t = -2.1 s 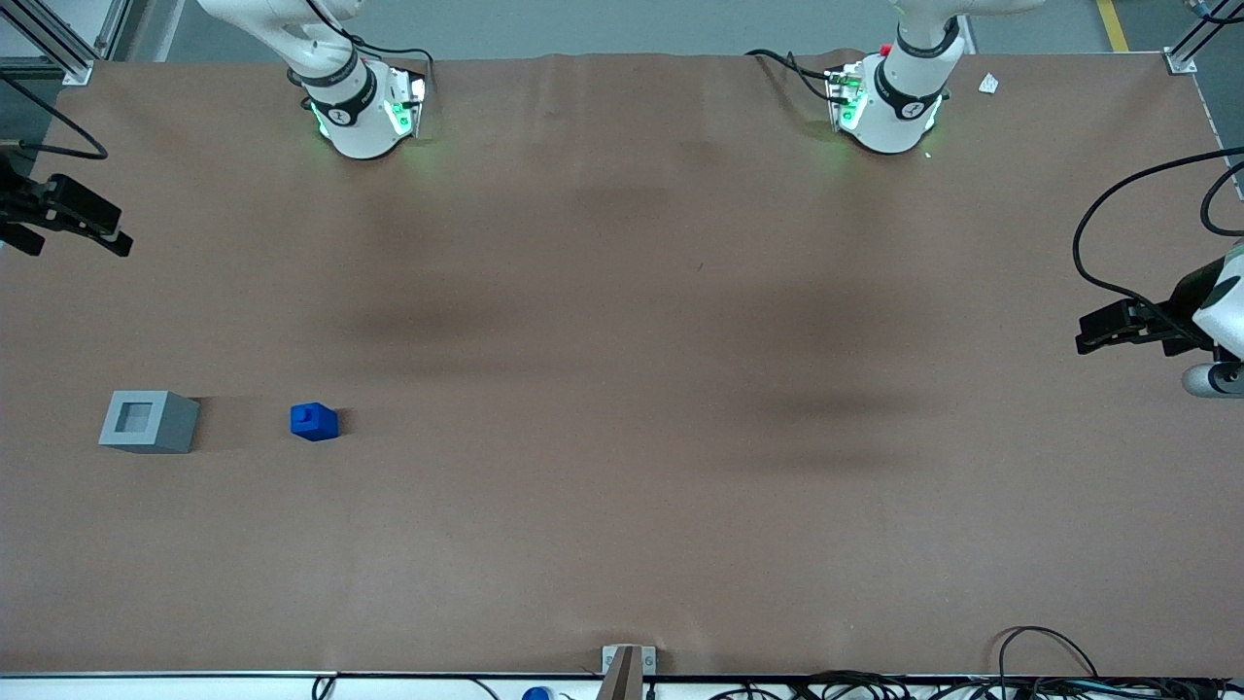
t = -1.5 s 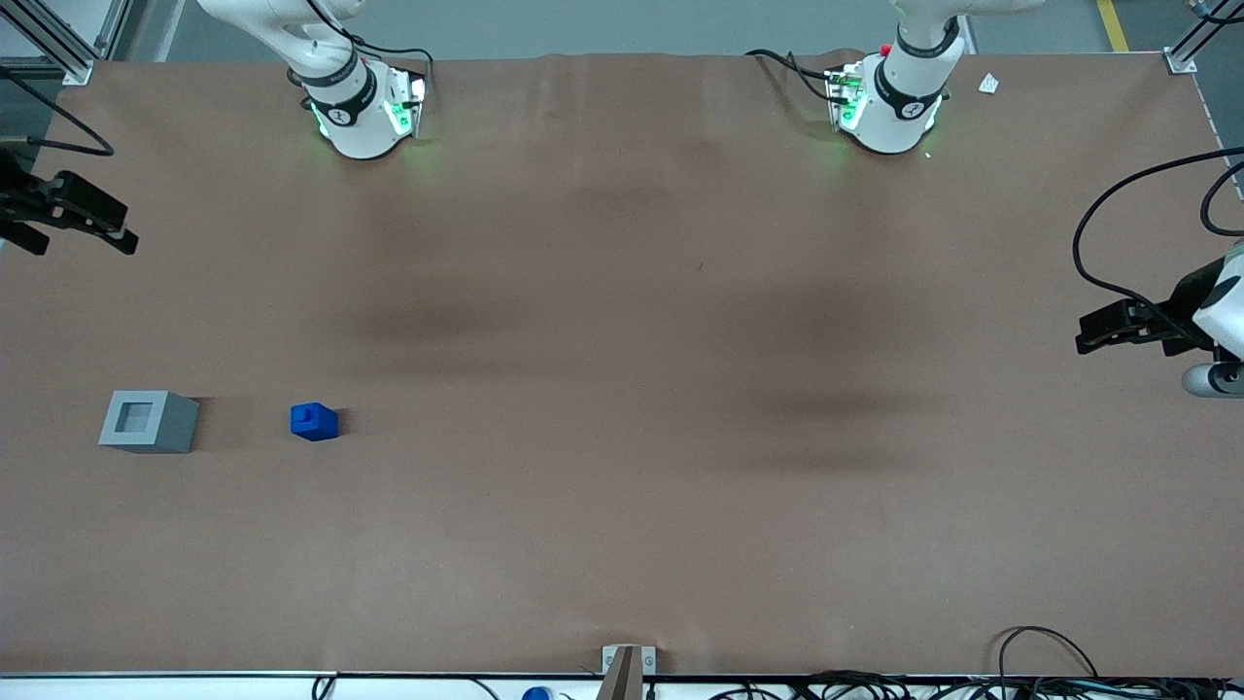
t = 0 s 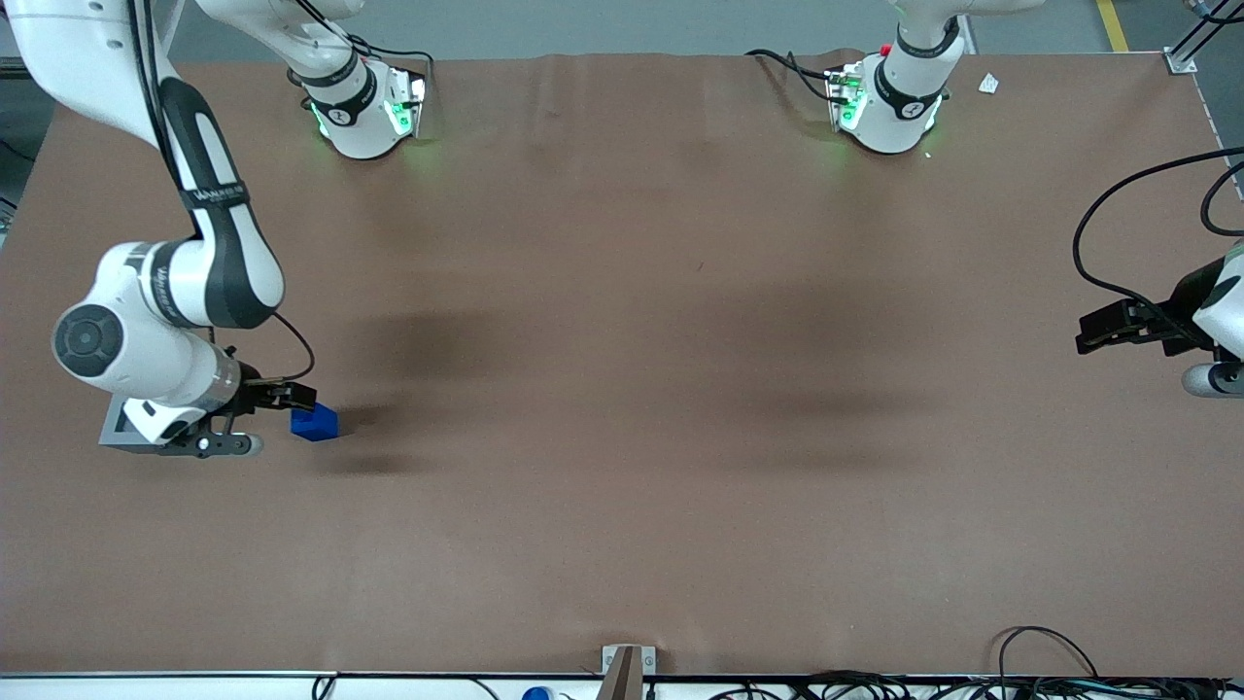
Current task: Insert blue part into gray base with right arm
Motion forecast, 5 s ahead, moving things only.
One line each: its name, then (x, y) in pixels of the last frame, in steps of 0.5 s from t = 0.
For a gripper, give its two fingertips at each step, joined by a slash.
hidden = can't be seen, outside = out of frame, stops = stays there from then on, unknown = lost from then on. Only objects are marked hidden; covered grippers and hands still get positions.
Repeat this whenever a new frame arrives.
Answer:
blue block part: (313, 420) (313, 420) (313, 420) (313, 420) (302, 424) (279, 427) (218, 426) (152, 424) (123, 416) (103, 408) (106, 409)
gripper: (257, 408)/(311, 407) (277, 423)/(330, 418) (283, 423)/(334, 418) (289, 424)/(331, 419) (297, 424)/(325, 420) (270, 427)/(299, 424) (191, 435)/(221, 435) (134, 426)/(164, 428) (91, 415)/(122, 415) stops

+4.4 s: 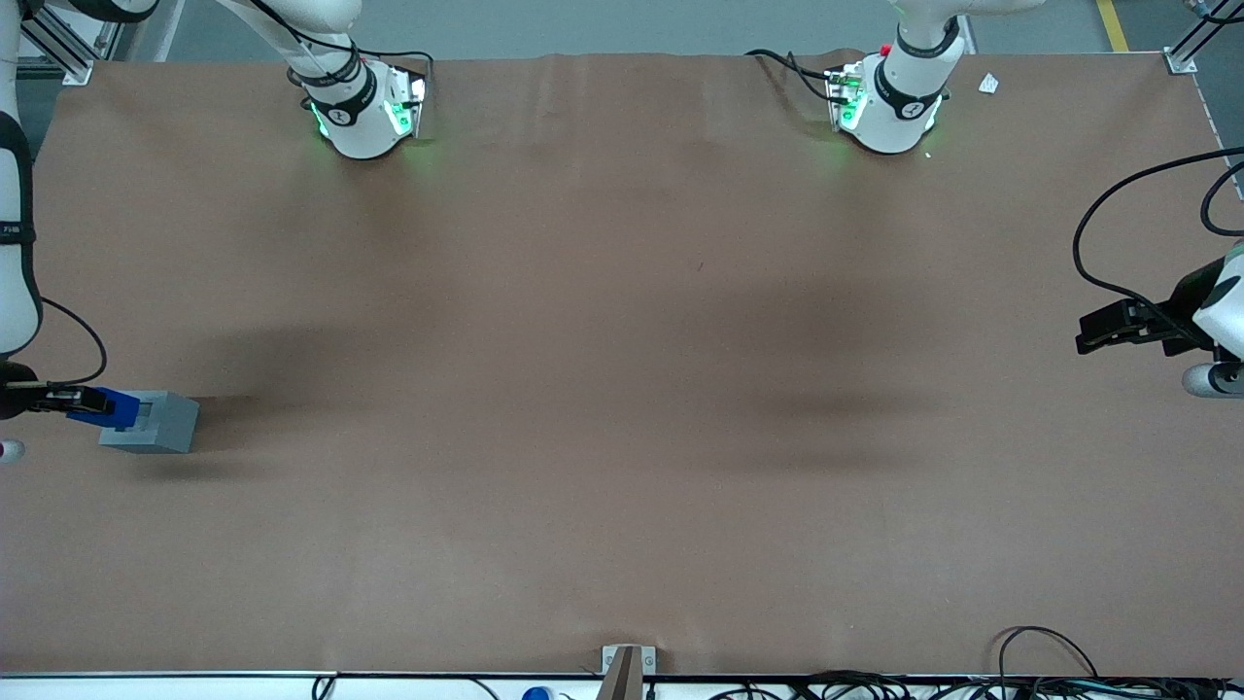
gripper: (84, 408)/(114, 408) (91, 409)/(121, 409) (92, 409)/(122, 409) (90, 411)/(119, 410) (93, 410)/(122, 410) (97, 411)/(127, 411) (96, 412)/(126, 412) (100, 413)/(130, 413) (102, 413)/(133, 413) (91, 414)/(136, 414) (54, 415)/(114, 412)

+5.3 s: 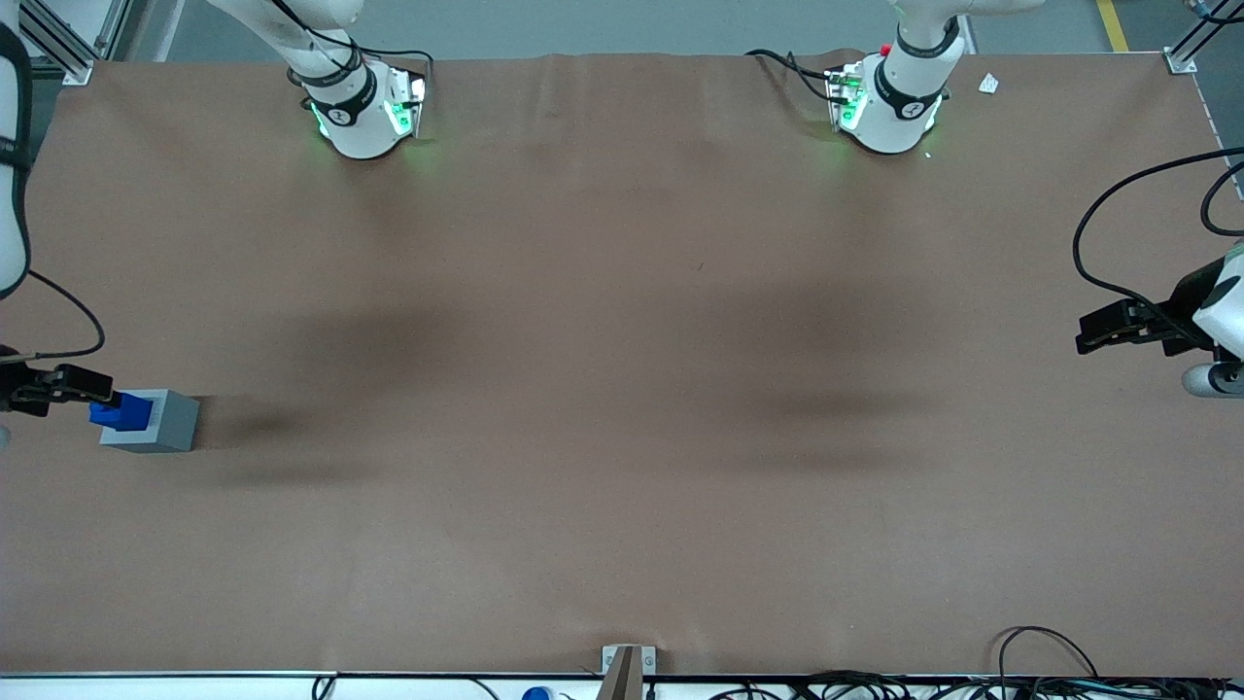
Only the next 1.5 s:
gripper: (54, 409)/(120, 402) (101, 371)/(171, 367) (84, 292)/(159, 289) (60, 246)/(137, 245)

